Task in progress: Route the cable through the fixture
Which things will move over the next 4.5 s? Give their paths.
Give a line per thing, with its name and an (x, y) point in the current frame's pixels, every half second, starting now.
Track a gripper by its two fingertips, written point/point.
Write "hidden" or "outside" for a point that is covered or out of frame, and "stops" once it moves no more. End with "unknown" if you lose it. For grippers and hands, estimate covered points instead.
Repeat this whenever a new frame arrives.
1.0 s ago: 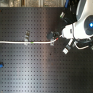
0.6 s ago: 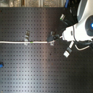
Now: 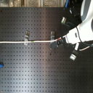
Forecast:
robot's right gripper: (75, 37)/(76, 37) (76, 36)/(77, 36) (75, 35)/(75, 35) (71, 36)/(71, 35) (70, 37)/(71, 36) (72, 40)/(72, 39) (74, 40)/(74, 39) (74, 39)/(74, 38) (71, 38)/(71, 37) (68, 38)/(68, 37)

